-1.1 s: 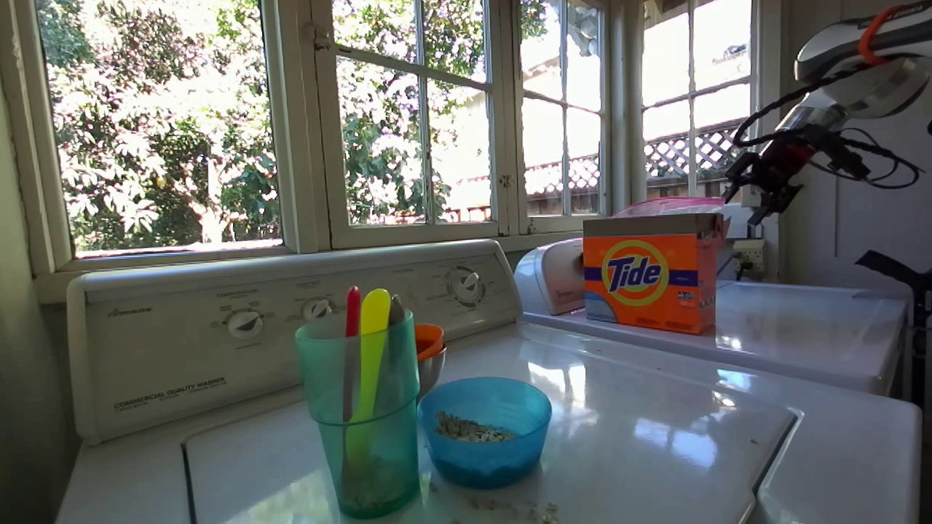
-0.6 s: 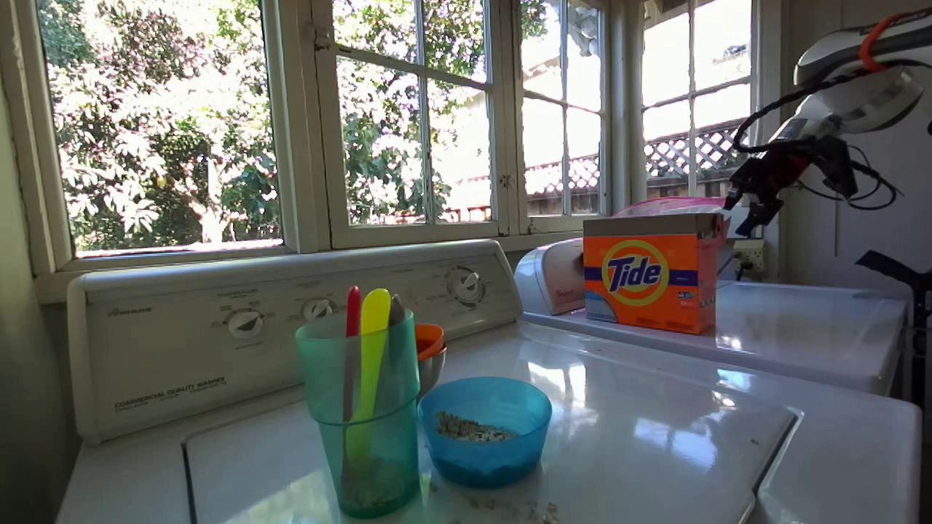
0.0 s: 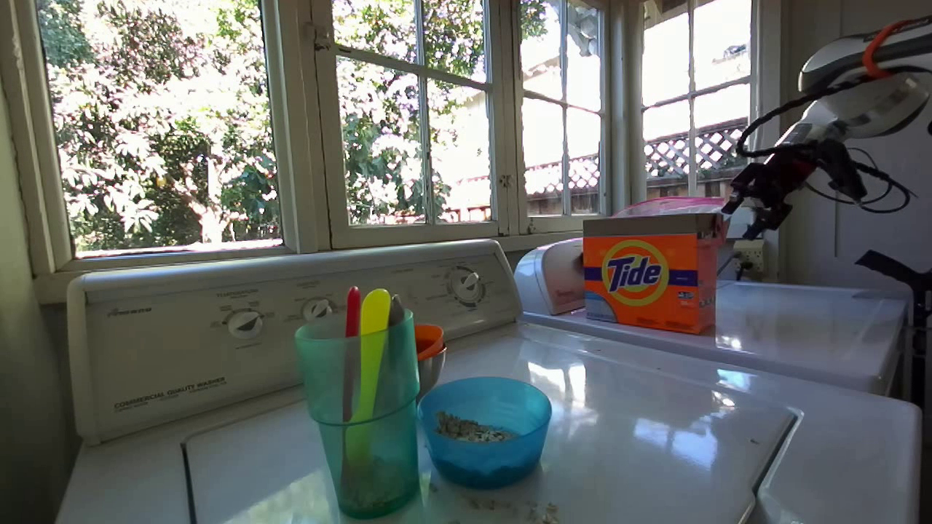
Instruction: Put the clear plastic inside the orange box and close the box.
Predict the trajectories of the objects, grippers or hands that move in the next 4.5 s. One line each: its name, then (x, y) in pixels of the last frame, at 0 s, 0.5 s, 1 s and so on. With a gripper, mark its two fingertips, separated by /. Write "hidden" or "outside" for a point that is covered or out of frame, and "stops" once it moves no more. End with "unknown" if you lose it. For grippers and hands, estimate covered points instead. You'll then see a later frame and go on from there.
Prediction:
orange Tide box with hinged lid: (651, 272) (651, 272) (650, 272) (651, 265) (652, 254) (651, 259) stops
gripper: (745, 238)/(726, 214) (729, 249)/(702, 222) (709, 250)/(684, 219) (706, 216)/(688, 181) (706, 184)/(692, 144) (699, 194)/(683, 153) (694, 213)/(673, 177) (690, 189)/(678, 154) (697, 144)/(698, 112) (693, 122)/(694, 97)

